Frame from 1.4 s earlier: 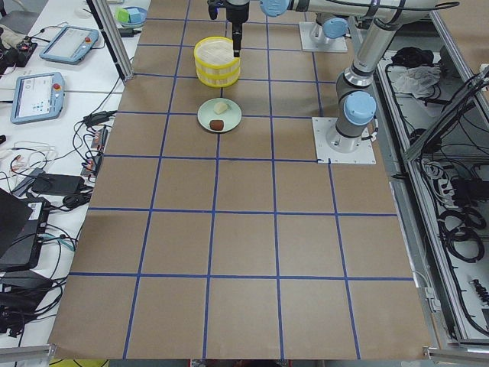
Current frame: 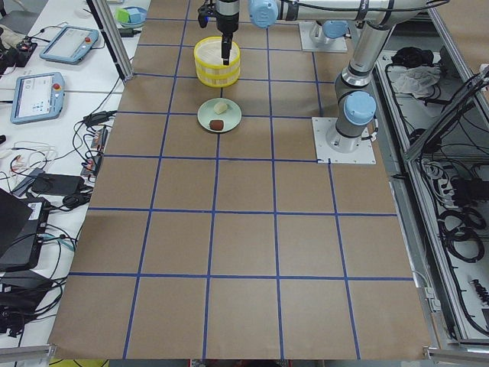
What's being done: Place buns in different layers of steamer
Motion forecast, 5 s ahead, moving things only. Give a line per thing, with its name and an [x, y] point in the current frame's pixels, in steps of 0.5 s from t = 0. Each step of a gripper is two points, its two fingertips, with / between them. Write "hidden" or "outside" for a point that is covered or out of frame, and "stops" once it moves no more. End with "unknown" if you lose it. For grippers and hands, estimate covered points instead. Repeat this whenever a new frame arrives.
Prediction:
pale cream bun: [220, 108] [220, 108] [220, 108] [220, 108] [220, 108] [220, 108] [220, 108] [220, 108] [217, 100] [212, 87] [207, 75]
yellow steamer layer: [217, 55] [217, 55] [217, 55] [217, 55] [217, 55] [217, 55] [217, 55] [217, 55] [218, 47] [219, 36] [220, 25]
robot's left gripper: [227, 65]/[229, 51] [224, 71]/[225, 56] [218, 87]/[218, 72] [215, 101]/[215, 86] [218, 107]/[215, 92] [222, 107]/[213, 94] [225, 110]/[214, 99] [224, 111]/[217, 103] [219, 107]/[218, 105] [208, 95]/[207, 94] [204, 77]/[204, 76]
robot's right gripper: outside outside outside outside outside [221, 18]/[222, 8] [218, 39]/[219, 28] [218, 46]/[219, 36] [219, 46]/[219, 42] [217, 36]/[217, 35] [218, 16]/[218, 14]

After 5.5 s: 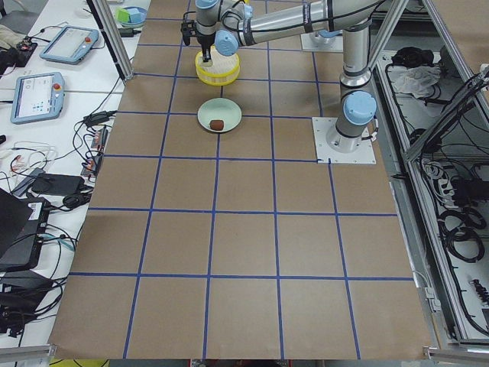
pale cream bun: [207, 63] [211, 56] [216, 58] [220, 59] [222, 63] hidden hidden hidden hidden hidden hidden
yellow steamer layer: [225, 11] [228, 5] [228, 5] [228, 5] [222, 17] [219, 29] [218, 39] [216, 49] [216, 51] stops
robot's left gripper: [206, 62]/[206, 61] [212, 52]/[212, 51] [220, 53]/[219, 46] [220, 58]/[218, 42] [213, 72]/[212, 58] [210, 91]/[211, 78] [215, 107]/[215, 93] [225, 121]/[226, 106] [230, 125]/[230, 111] [229, 125]/[225, 111] [224, 126]/[220, 113]
robot's right gripper: outside outside outside outside outside [212, 20]/[212, 19] [213, 35]/[214, 34] [216, 41]/[216, 39] stops

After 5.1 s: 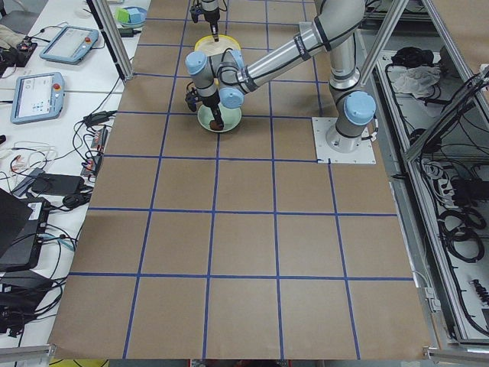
brown bun: [216, 125] [216, 125] [216, 125] [216, 125] [216, 124] [214, 120] [210, 98] [207, 70] [210, 53] hidden hidden
robot's left gripper: [223, 127]/[219, 113] [218, 129]/[214, 115] [217, 125]/[217, 111] [215, 127]/[218, 114] [219, 129]/[222, 117] [220, 124]/[221, 121] [212, 103]/[212, 101] [213, 68]/[213, 67] [215, 48]/[214, 46] [216, 48]/[216, 46] [218, 53]/[215, 36]
robot's right gripper: [217, 42]/[217, 41] [218, 44]/[218, 43] [218, 48]/[218, 42] [217, 38]/[217, 27] [232, 9]/outside outside stops

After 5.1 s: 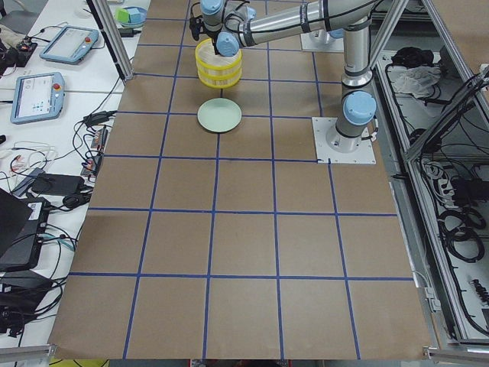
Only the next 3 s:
robot's left gripper: [218, 53]/[214, 35] [211, 67]/[211, 50] [209, 81]/[208, 65] [213, 79]/[212, 64] [224, 67]/[222, 51] stops

